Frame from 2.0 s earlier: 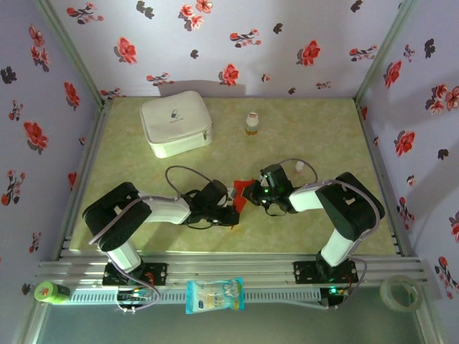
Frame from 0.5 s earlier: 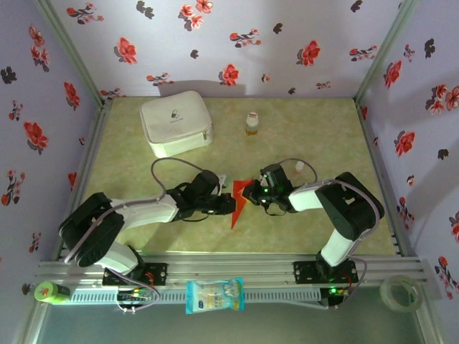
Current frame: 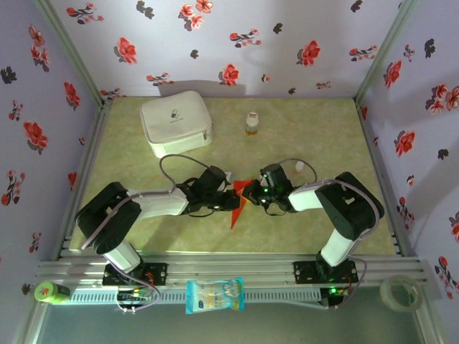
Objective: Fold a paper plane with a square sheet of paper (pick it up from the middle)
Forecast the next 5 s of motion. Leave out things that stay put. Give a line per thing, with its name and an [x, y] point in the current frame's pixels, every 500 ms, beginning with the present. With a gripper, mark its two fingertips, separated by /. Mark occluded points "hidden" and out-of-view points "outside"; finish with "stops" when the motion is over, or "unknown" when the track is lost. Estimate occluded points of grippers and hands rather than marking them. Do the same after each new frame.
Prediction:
red folded paper: [240, 198] [239, 200] [237, 203] [236, 204] [236, 204] [236, 204] [236, 205] [236, 205] [234, 206] stops
robot's left gripper: [240, 203]/[240, 203] [239, 206]/[239, 206] [235, 210]/[235, 210] [234, 214]/[234, 214] [234, 215]/[234, 215] [234, 215]/[234, 215] [233, 215]/[233, 215] [232, 216]/[232, 216] [230, 215]/[230, 215] [243, 209]/[243, 209] [237, 216]/[237, 216]
robot's right gripper: [242, 195]/[242, 195] [241, 194]/[242, 195] [246, 186]/[247, 187] [240, 203]/[240, 203] [244, 198]/[244, 198] [249, 192]/[249, 192] [256, 182]/[256, 183] [245, 189]/[245, 189] [247, 195]/[247, 195] stops

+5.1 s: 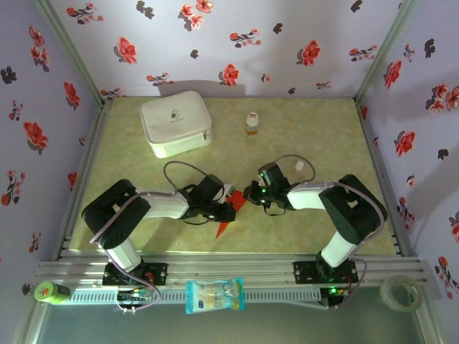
red folded paper: [232, 206] [232, 206] [231, 206] [231, 206] [232, 205] [232, 205] [232, 205] [233, 205] [234, 205] [229, 202] [223, 199]
robot's left gripper: [236, 218]/[236, 218] [227, 227]/[228, 227] [216, 236]/[216, 236] [206, 224]/[207, 224] [213, 211]/[216, 210] [219, 212]/[222, 212] [221, 213]/[224, 212] [224, 212]/[227, 211] [228, 213]/[231, 212] [229, 210]/[229, 210] [220, 202]/[220, 202]
robot's right gripper: [245, 196]/[245, 196] [245, 195]/[245, 195] [245, 195]/[245, 195] [243, 193]/[243, 193] [242, 184]/[245, 185] [249, 194]/[253, 196] [249, 196]/[253, 198] [247, 198]/[251, 200] [246, 199]/[250, 200] [245, 195]/[249, 198] [235, 187]/[241, 191]

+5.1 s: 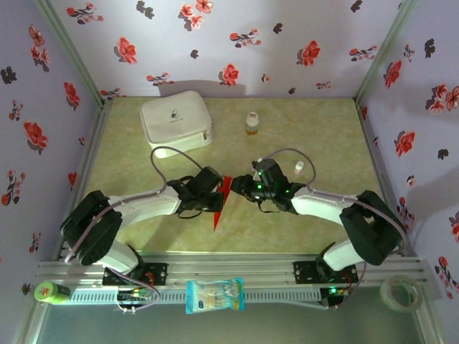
robot's left gripper: [220, 204]/[221, 204] [221, 205]/[221, 205] [219, 208]/[221, 209] [220, 209]/[223, 210] [223, 210]/[226, 211] [224, 211]/[226, 211] [219, 205]/[219, 205] [219, 195]/[219, 195] stops
robot's right gripper: [231, 186]/[237, 190] [228, 193]/[233, 196] [233, 197]/[235, 198] [234, 198]/[235, 199] [235, 199]/[236, 200] [235, 199]/[237, 200] [248, 192]/[254, 195] [254, 195]/[260, 198] stops

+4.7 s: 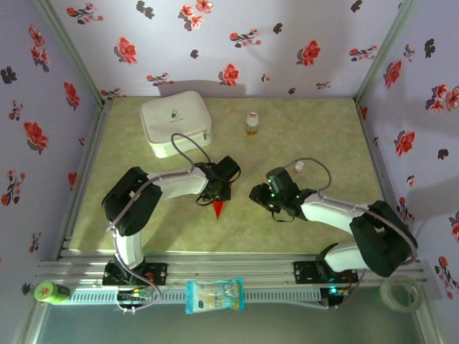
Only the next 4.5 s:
robot's left gripper: [218, 196]/[221, 196] [217, 193]/[223, 193] [217, 192]/[226, 192] [217, 192]/[226, 191] [219, 186]/[229, 185] [175, 170]/[192, 167] [110, 184]/[137, 175] [111, 170]/[137, 162] [120, 165]/[145, 160] [121, 163]/[146, 158]
robot's right gripper: [252, 195]/[259, 199] [252, 195]/[259, 199] [256, 193]/[262, 197] [257, 193]/[264, 198] [260, 193]/[267, 197] [289, 164]/[311, 169] [319, 172]/[341, 177] [314, 163]/[338, 169] [316, 159]/[340, 166] [316, 159]/[340, 166]

